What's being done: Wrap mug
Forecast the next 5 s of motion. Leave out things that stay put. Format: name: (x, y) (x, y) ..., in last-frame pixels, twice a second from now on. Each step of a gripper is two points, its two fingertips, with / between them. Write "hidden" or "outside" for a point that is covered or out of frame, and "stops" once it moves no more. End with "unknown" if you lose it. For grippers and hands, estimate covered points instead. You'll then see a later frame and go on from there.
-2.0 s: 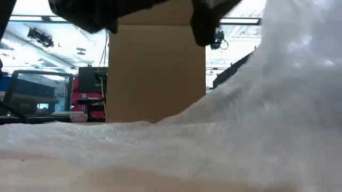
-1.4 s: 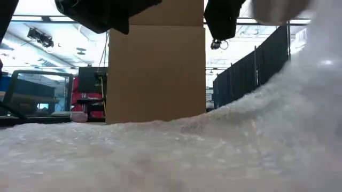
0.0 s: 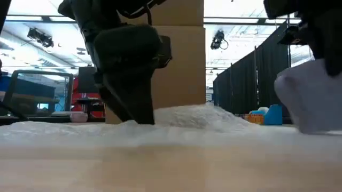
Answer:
gray faceted mug: (316, 96) (239, 58) (181, 61) (177, 72) (184, 84) (190, 94) (190, 94) (191, 79) (180, 73) (177, 94) (172, 96)
bubble wrap sheet: (174, 130) (172, 145) (171, 146) (171, 145) (171, 145) (171, 144) (171, 144) (171, 149) (171, 153) stops
left gripper: (152, 127)/(140, 126) (127, 91)/(119, 95) (112, 80)/(102, 82) (112, 79)/(101, 80) (116, 79)/(103, 79) (119, 78)/(104, 78) (119, 78)/(104, 78) (119, 78)/(104, 78) (119, 78)/(104, 78) (116, 83)/(102, 83) (108, 95)/(98, 95)
right gripper: (332, 76)/(321, 67) (258, 30)/(251, 19) (200, 38)/(197, 24) (191, 42)/(191, 31) (191, 42)/(195, 35) (194, 45)/(201, 40) (206, 56)/(211, 49) (199, 46)/(205, 39) (190, 44)/(197, 37) (190, 62)/(194, 54) (186, 49)/(183, 39)

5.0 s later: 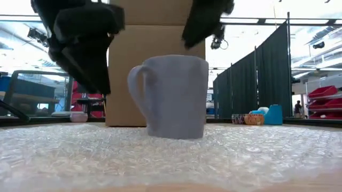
gray faceted mug: (172, 96) (172, 97) (158, 97) (153, 98) stops
bubble wrap sheet: (171, 153) (171, 153) (171, 147) (171, 145) (171, 145) (174, 144) (183, 138) (193, 126) (204, 114) (206, 113) (204, 116)
left gripper: (108, 95)/(98, 95) (85, 140)/(77, 139) (90, 132)/(84, 132) (97, 100)/(92, 100) (103, 54)/(106, 52) (113, 26)/(129, 15) (131, 24)/(146, 7) (144, 33)/(154, 20) (157, 42)/(163, 34) (176, 48)/(180, 38) (191, 57)/(195, 45)
right gripper: (186, 49)/(183, 39) (273, 51)/(270, 44) (319, 86)/(321, 81) (327, 101)/(326, 97) (312, 108)/(306, 103) (302, 120)/(295, 116) (284, 112)/(272, 107) (248, 78)/(233, 67) (213, 43)/(195, 27) (214, 35)/(189, 20) (221, 36)/(192, 24)

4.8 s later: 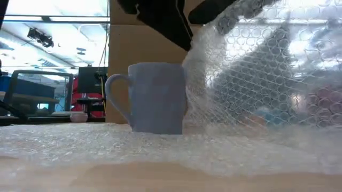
bubble wrap sheet: (206, 113) (202, 120) (200, 125) (198, 127) (203, 117) (202, 115) (200, 121) (200, 121) (200, 122) (201, 122) (204, 115)
left gripper: (189, 51)/(192, 39) (194, 66)/(198, 52) (197, 74)/(201, 61) (196, 75)/(200, 63) (178, 37)/(183, 30) (128, 12)/(141, 17) (140, 12)/(156, 14) (141, 70)/(167, 53) (183, 72)/(191, 63) (194, 91)/(198, 86) (191, 64)/(195, 60)
right gripper: (220, 35)/(190, 21) (222, 37)/(194, 27) (233, 49)/(205, 36) (256, 74)/(227, 50) (224, 63)/(195, 60) (211, 60)/(175, 53) (206, 65)/(172, 58) (206, 65)/(171, 58) (206, 65)/(171, 58) (205, 61)/(175, 53) (223, 30)/(204, 23)

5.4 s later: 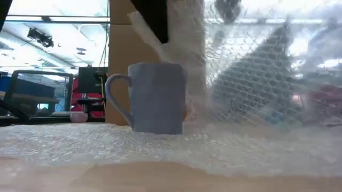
gray faceted mug: (153, 98) (153, 98) (153, 98) (153, 98) (153, 98) (153, 98) (159, 97) (161, 96) (152, 95) (155, 96) (158, 98)
bubble wrap sheet: (206, 108) (206, 108) (205, 107) (204, 107) (204, 107) (190, 112) (176, 99) (165, 86) (174, 92) (174, 98) (174, 104)
left gripper: (164, 43)/(167, 42) (154, 48)/(158, 46) (148, 53)/(152, 52) (144, 59)/(148, 59) (141, 64)/(145, 64) (145, 63)/(148, 63) (148, 61)/(151, 60) (140, 53)/(145, 51) (129, 59)/(134, 57) (139, 40)/(144, 37) (149, 20)/(153, 17)
right gripper: (228, 24)/(218, 11) (237, 32)/(223, 16) (255, 37)/(239, 22) (279, 42)/(263, 28) (304, 74)/(286, 59) (320, 147)/(307, 134) (312, 83)/(304, 74) (268, 21)/(259, 14) (291, 22)/(282, 17) (287, 28)/(280, 22) (283, 33)/(278, 28)

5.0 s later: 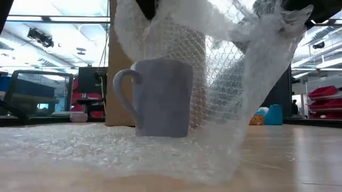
bubble wrap sheet: (174, 104) (176, 104) (172, 97) (173, 96) (171, 93) (140, 82) (126, 80) (115, 80) (107, 77) (107, 80) (105, 88)
left gripper: (149, 20)/(153, 17) (163, 20)/(167, 16) (153, 30)/(158, 28) (161, 41)/(167, 40) (166, 53)/(172, 51) (160, 35)/(167, 33) (147, 35)/(153, 33) (134, 28)/(140, 27) (121, 17)/(128, 15) outside outside
right gripper: (283, 33)/(278, 28) (292, 28)/(287, 22) (303, 13)/(297, 9) (297, 14)/(292, 10) (262, 29)/(256, 25) (235, 13)/(230, 8) (206, 8)/(200, 3) (183, 8)/(179, 3) (174, 24)/(169, 18) (172, 28)/(167, 22) (171, 40)/(166, 33)

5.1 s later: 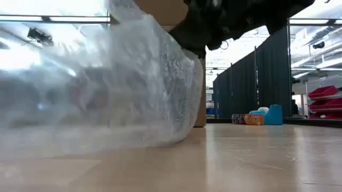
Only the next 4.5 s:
gray faceted mug: (151, 96) (150, 96) (147, 97) (150, 97) (155, 96) (170, 96) (192, 97) (214, 98) (219, 100) (219, 100)
bubble wrap sheet: (104, 90) (96, 85) (95, 83) (98, 83) (100, 82) (106, 77) (112, 77) (119, 77) (120, 78) (136, 95)
left gripper: outside (133, 52)/(145, 48) (131, 54)/(146, 52) (136, 48)/(145, 47) (121, 42)/(128, 40) (106, 45)/(114, 40) (147, 60)/(155, 55) (188, 76)/(196, 70) (174, 67)/(183, 61) (152, 78)/(168, 75)
right gripper: (171, 43)/(166, 35) (160, 57)/(155, 50) (167, 30)/(163, 22) (164, 32)/(160, 23) (167, 58)/(161, 51) (188, 63)/(181, 56) (208, 71)/(201, 64) (227, 79)/(220, 73) (231, 79)/(224, 74) (231, 79)/(224, 74)

